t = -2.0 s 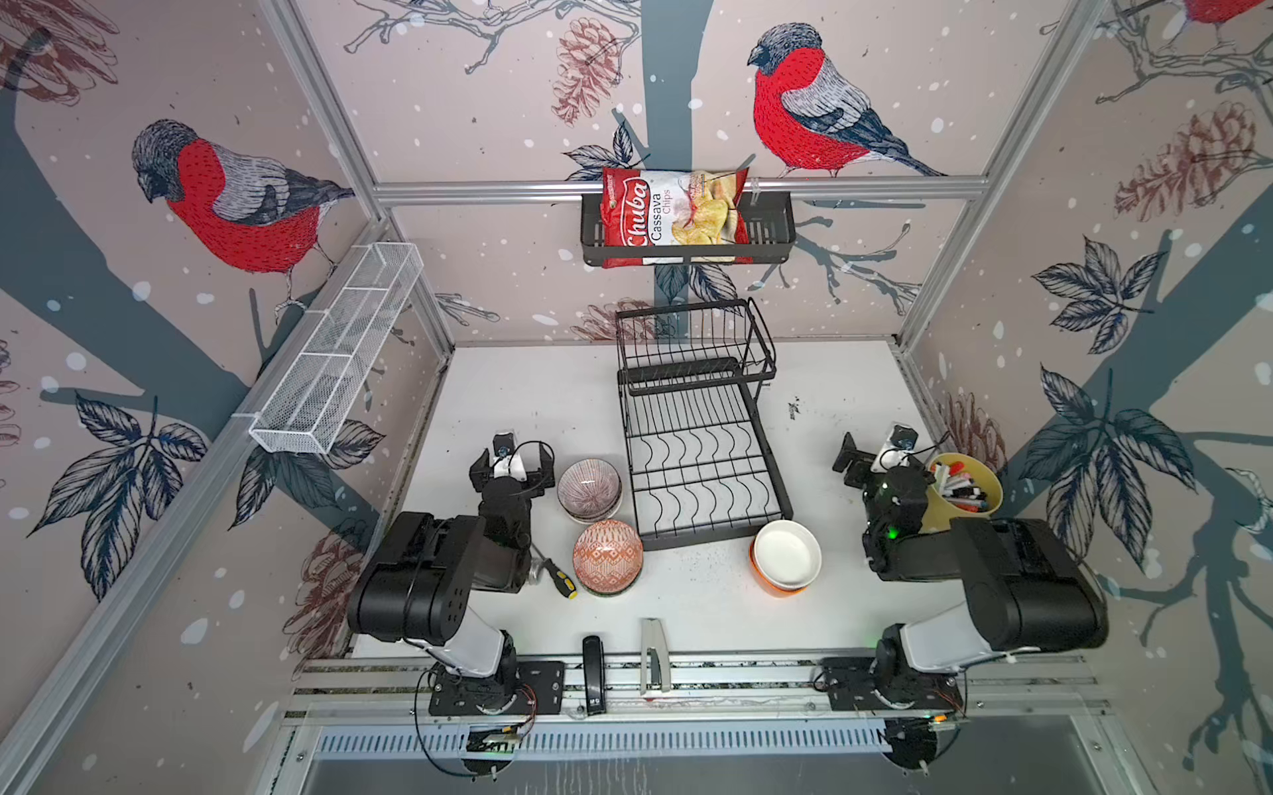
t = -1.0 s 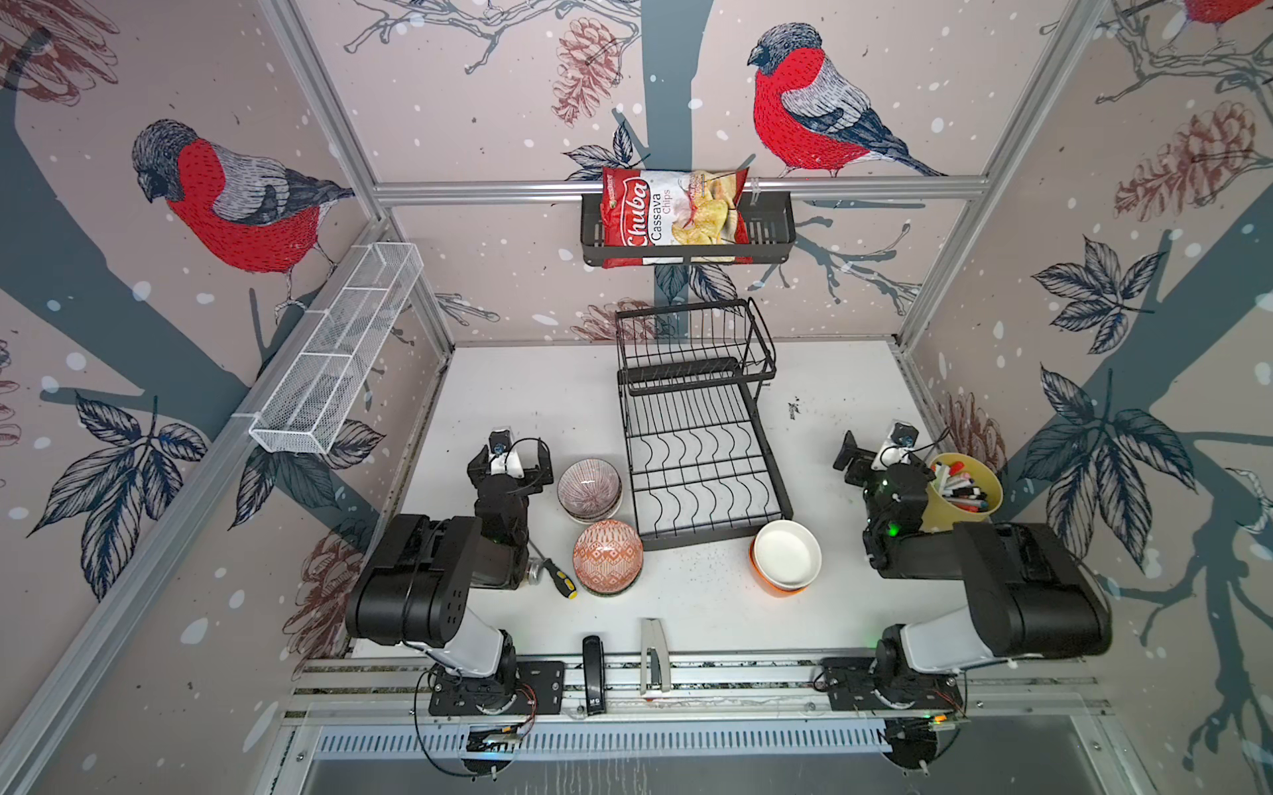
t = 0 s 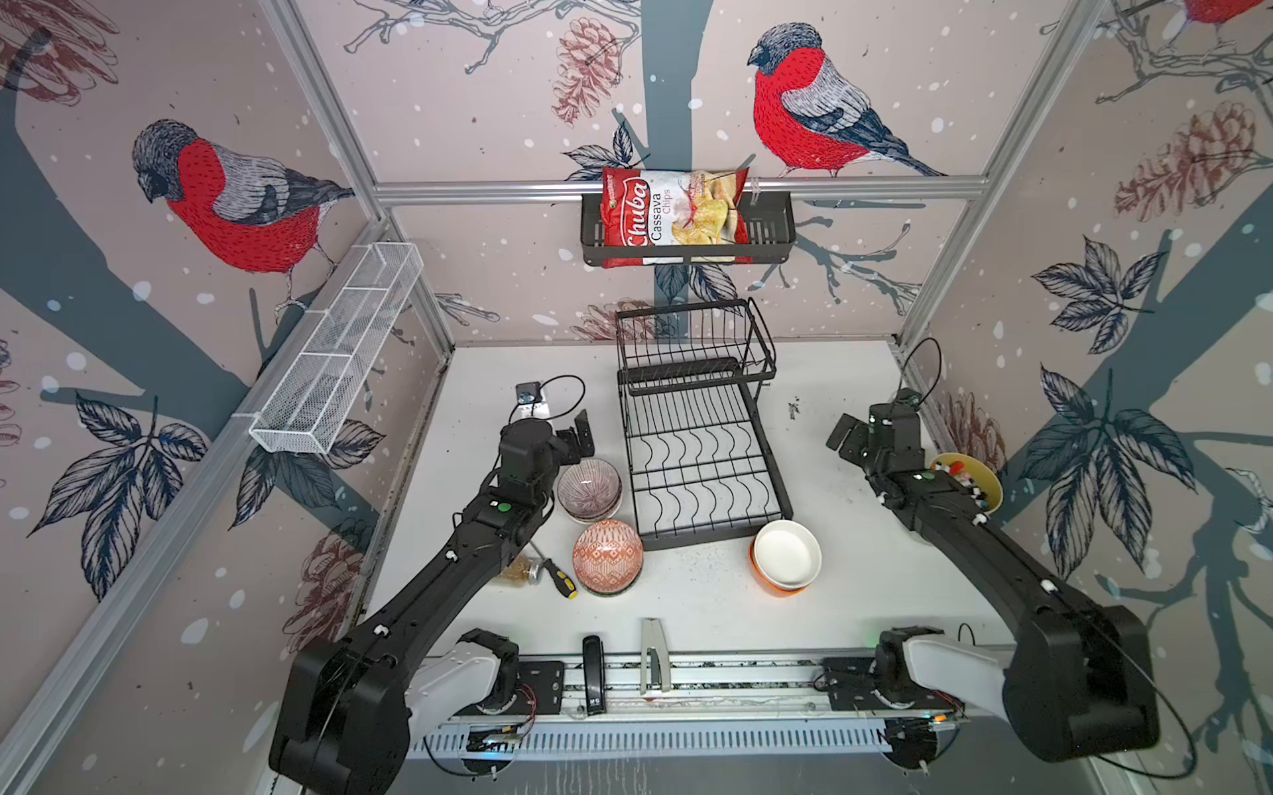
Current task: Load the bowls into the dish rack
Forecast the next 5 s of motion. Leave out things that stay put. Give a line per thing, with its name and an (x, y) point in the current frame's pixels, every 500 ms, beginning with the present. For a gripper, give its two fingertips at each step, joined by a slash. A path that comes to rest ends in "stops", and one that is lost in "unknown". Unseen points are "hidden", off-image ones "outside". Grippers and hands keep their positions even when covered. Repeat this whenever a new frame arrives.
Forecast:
white bowl: (788, 553) (788, 553) (788, 553) (788, 553) (789, 553) (791, 553) (791, 551) (789, 542) (774, 523) (726, 498) (689, 478)
robot's left gripper: (534, 418)/(585, 413) (633, 451)/(683, 460) (710, 477)/(760, 499) (747, 509)/(788, 534) (756, 525)/(778, 539) (764, 531)/(769, 535) (764, 530)/(768, 533) (764, 521)/(768, 523) (748, 503)/(752, 505) (689, 483)/(693, 483) (660, 474)/(664, 474)
robot's right gripper: (841, 425)/(889, 447) (819, 450)/(868, 470) (819, 457)/(867, 479) (826, 462)/(873, 487) (826, 471)/(873, 496) (824, 472)/(871, 497) (824, 472)/(871, 496) (825, 469)/(873, 493) (821, 464)/(868, 486) (790, 459)/(838, 470) (742, 467)/(782, 465)

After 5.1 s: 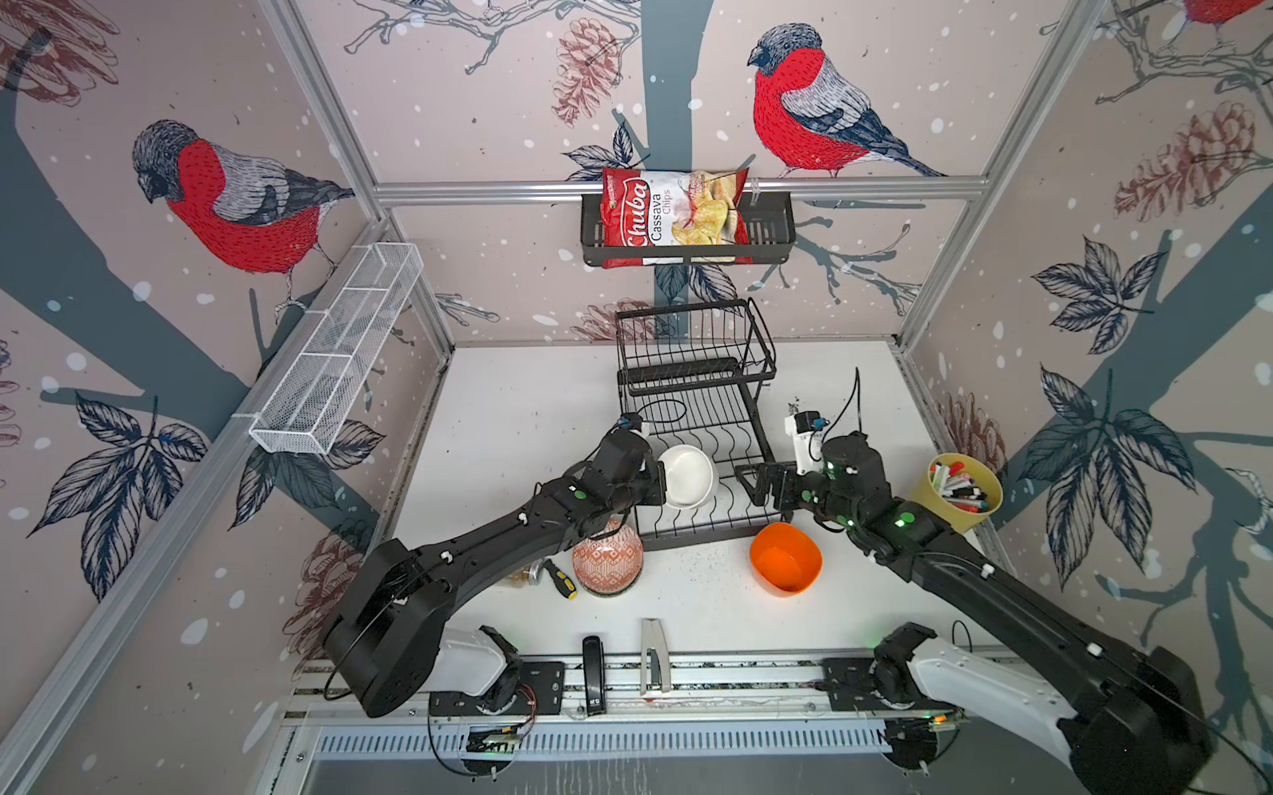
white bowl: (684, 475) (688, 471) (691, 471) (692, 471) (691, 470) (690, 468) (690, 467) (691, 470) (697, 473) (703, 462) (724, 440)
robot's left gripper: (660, 473)/(664, 473) (669, 469)/(672, 469) (674, 468)/(677, 468) (675, 466)/(678, 466) (674, 468)/(677, 468) (674, 467)/(677, 467) (674, 465)/(677, 465) (671, 465)/(680, 465) (660, 464)/(687, 463) (646, 458)/(680, 457) (604, 464)/(647, 461)
robot's right gripper: (736, 470)/(775, 467) (716, 475)/(747, 467) (703, 475)/(728, 467) (700, 473)/(721, 467) (700, 473)/(716, 470) (698, 471)/(715, 468) (699, 467)/(716, 464) (699, 470)/(717, 466) (697, 471)/(718, 467) (697, 457)/(720, 453) (713, 444)/(738, 435)

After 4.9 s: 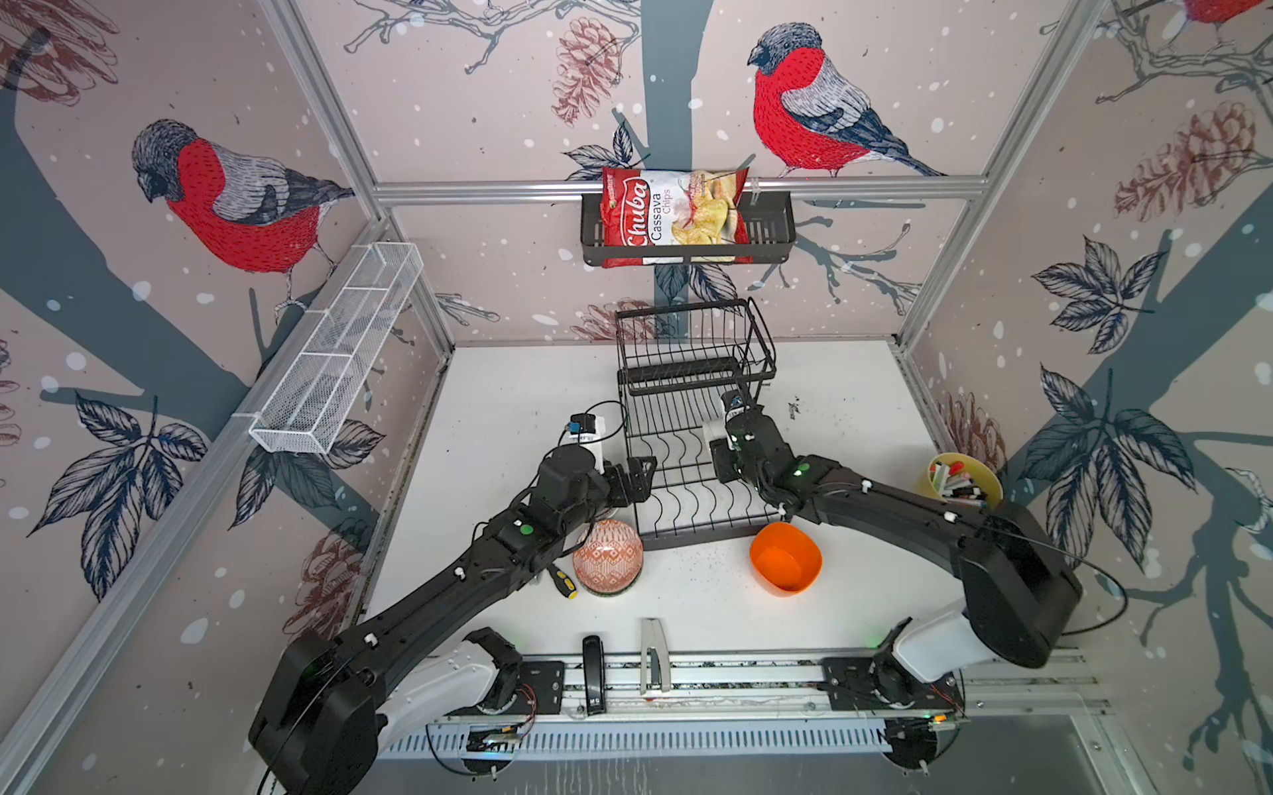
white bowl: (724, 441) (724, 433) (714, 427) (703, 419) (698, 414) stops
robot's left gripper: (612, 464)/(655, 461) (584, 470)/(629, 464) (579, 472)/(625, 466) (577, 475)/(622, 467) stops
robot's right gripper: (711, 445)/(736, 437) (706, 436)/(729, 423) (699, 425)/(719, 410) (695, 416)/(711, 399) (696, 411)/(709, 394) (694, 408)/(705, 391) (686, 417)/(703, 391) (680, 419)/(706, 387) (676, 426)/(706, 395) (667, 445)/(703, 414) (659, 465)/(700, 438)

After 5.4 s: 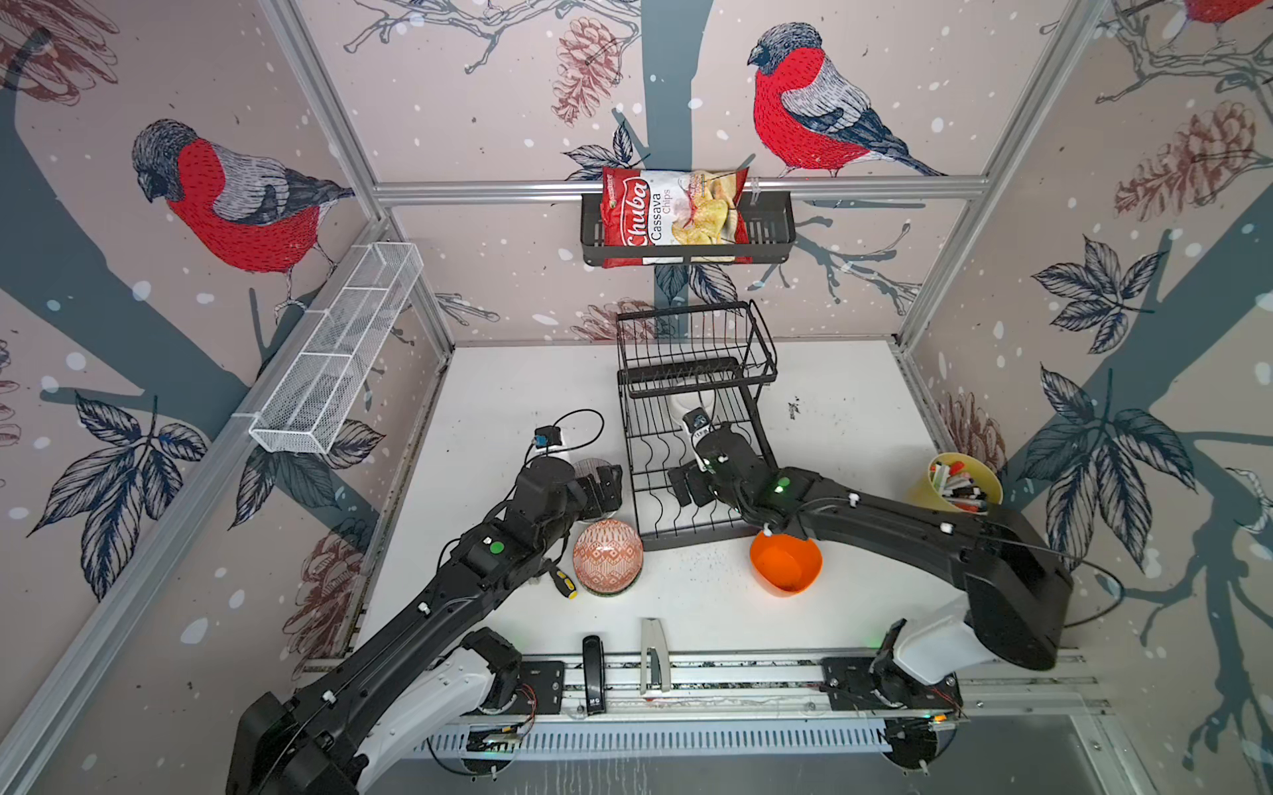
orange bowl: (786, 560) (786, 560) (786, 560) (786, 560) (786, 560) (788, 562) (791, 561) (788, 556) (764, 536) (709, 498) (674, 483)
robot's left gripper: (573, 478)/(619, 469) (600, 478)/(649, 475) (645, 485)/(695, 493) (699, 503)/(749, 519) (744, 525)/(785, 543) (752, 541)/(777, 553) (761, 545)/(763, 547) (761, 543)/(764, 545) (730, 520)/(733, 521) (678, 489)/(680, 489) (634, 481)/(637, 480)
robot's right gripper: (671, 472)/(714, 448) (721, 464)/(771, 452) (773, 461)/(825, 463) (803, 458)/(856, 471) (812, 462)/(865, 477) (812, 465)/(864, 480) (812, 466)/(864, 482) (811, 465)/(863, 480) (806, 459)/(857, 474) (760, 459)/(810, 460) (729, 464)/(772, 457)

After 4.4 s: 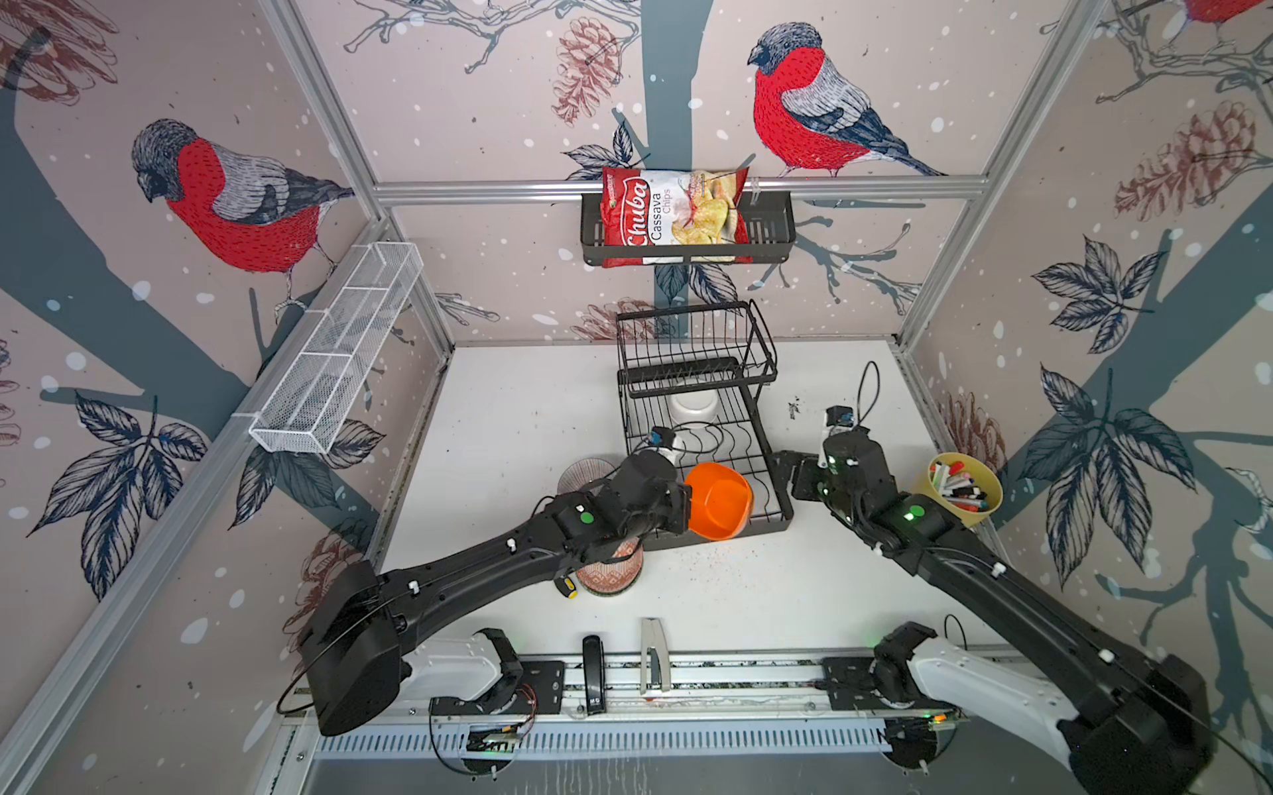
orange bowl: (716, 501) (681, 486) (663, 475) (667, 472) (668, 470) (668, 467) (664, 467) (672, 461) (672, 450) (670, 438) (664, 425)
robot's left gripper: (688, 494)/(691, 494) (639, 482)/(641, 482) (636, 479)/(639, 479) (643, 471)/(645, 471) (644, 467)/(646, 467) (643, 464)/(645, 464) (643, 465)/(649, 465) (635, 466)/(663, 466) (613, 464)/(652, 462) (596, 468)/(637, 464) (590, 471)/(631, 466)
robot's right gripper: (773, 457)/(823, 462) (737, 462)/(782, 457) (707, 478)/(739, 462) (682, 491)/(710, 473) (671, 487)/(696, 468) (673, 482)/(693, 469) (671, 482)/(692, 469) (674, 478)/(699, 465) (669, 475)/(702, 459) (663, 465)/(697, 442) (657, 453)/(688, 428)

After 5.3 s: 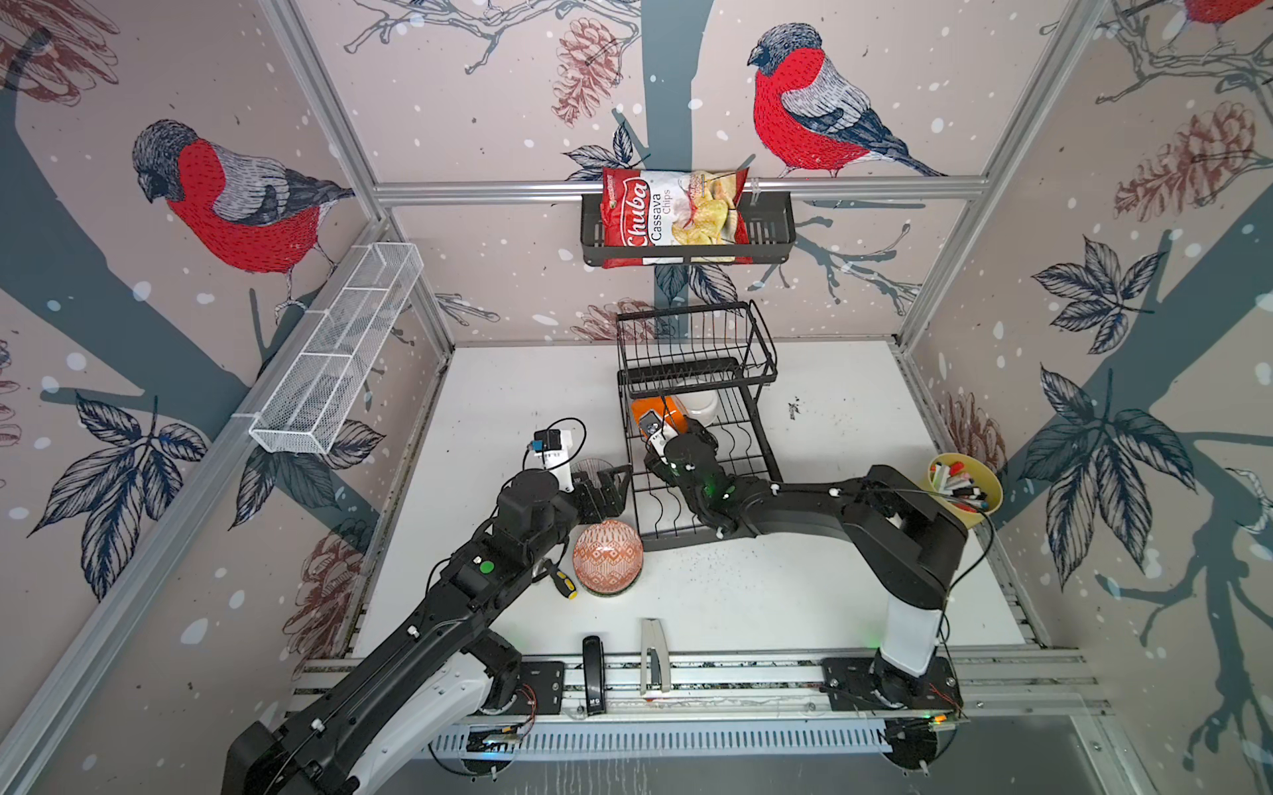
orange bowl: (658, 419) (667, 409) (671, 401) (667, 404) (660, 406) (653, 407) (654, 404) (655, 399) stops
robot's right gripper: (654, 442)/(684, 419) (662, 430)/(692, 408) (663, 426)/(692, 403) (657, 433)/(681, 406) (652, 438)/(676, 408) (648, 442)/(674, 409) (651, 430)/(683, 401) (654, 422)/(686, 395) (658, 417)/(690, 392) (660, 417)/(694, 394) (655, 437)/(690, 412)

